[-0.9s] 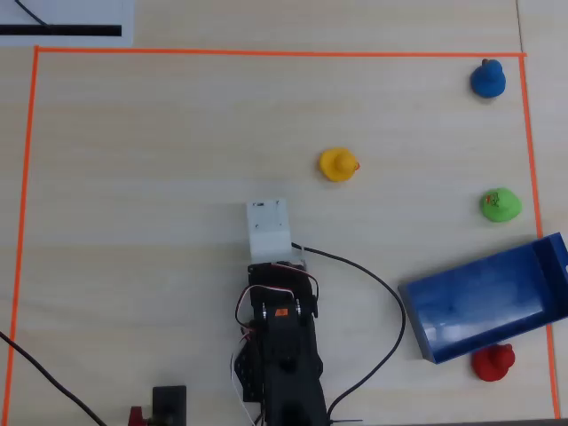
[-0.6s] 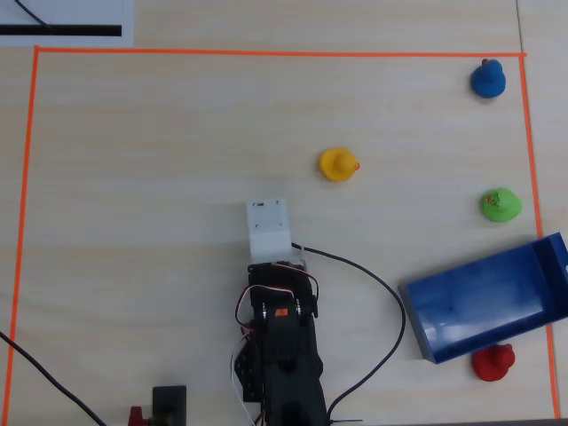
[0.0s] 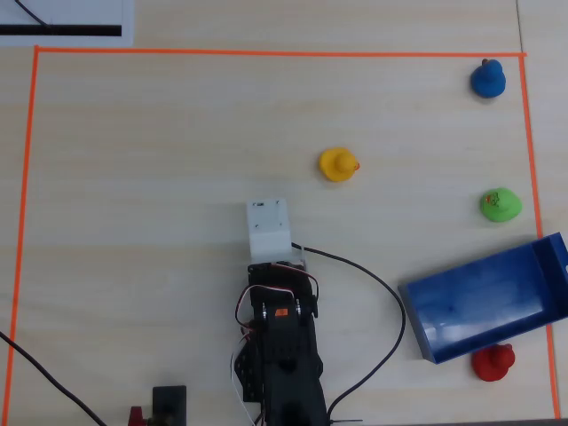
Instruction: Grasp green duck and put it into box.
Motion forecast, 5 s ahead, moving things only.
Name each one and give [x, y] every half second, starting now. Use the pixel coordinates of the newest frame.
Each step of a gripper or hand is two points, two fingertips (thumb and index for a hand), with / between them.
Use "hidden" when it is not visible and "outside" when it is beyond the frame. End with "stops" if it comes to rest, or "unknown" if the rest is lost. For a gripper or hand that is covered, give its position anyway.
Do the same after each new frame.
gripper: [275, 266]/[275, 266] [275, 266]/[275, 266] [275, 266]/[275, 266] [275, 266]/[275, 266] [276, 267]/[276, 267] [310, 224]/[310, 224] [392, 173]/[383, 171] [495, 157]/[471, 144] [560, 182]/[539, 157] [541, 204]/[512, 171] [527, 207]/[496, 177]

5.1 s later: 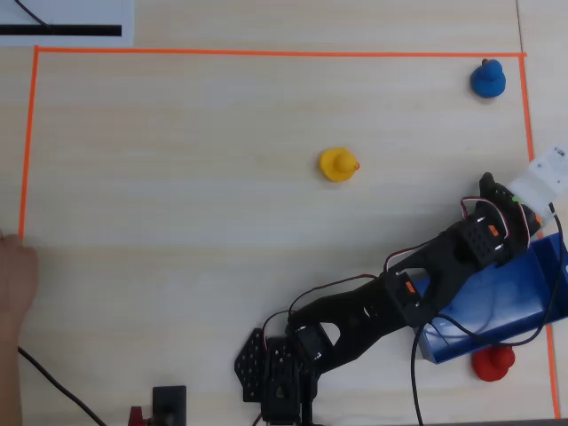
green duck: [501, 205] [501, 205] [501, 204] [507, 204] [522, 206] [524, 255] [502, 296] hidden hidden hidden [464, 284]
human hand: [1, 234]/[12, 236] [1, 245]/[12, 244] [1, 247]/[10, 245] [1, 246]/[9, 241] outside outside outside outside outside outside outside
gripper: [527, 207]/[496, 177] [515, 210]/[483, 183] [516, 212]/[493, 193] [513, 211]/[508, 207] [544, 202]/[540, 198] [546, 275]/[543, 270] [504, 301]/[501, 296] [514, 296]/[499, 275] [498, 206]/[492, 199] [281, 212]/[281, 212] [280, 263]/[280, 263]

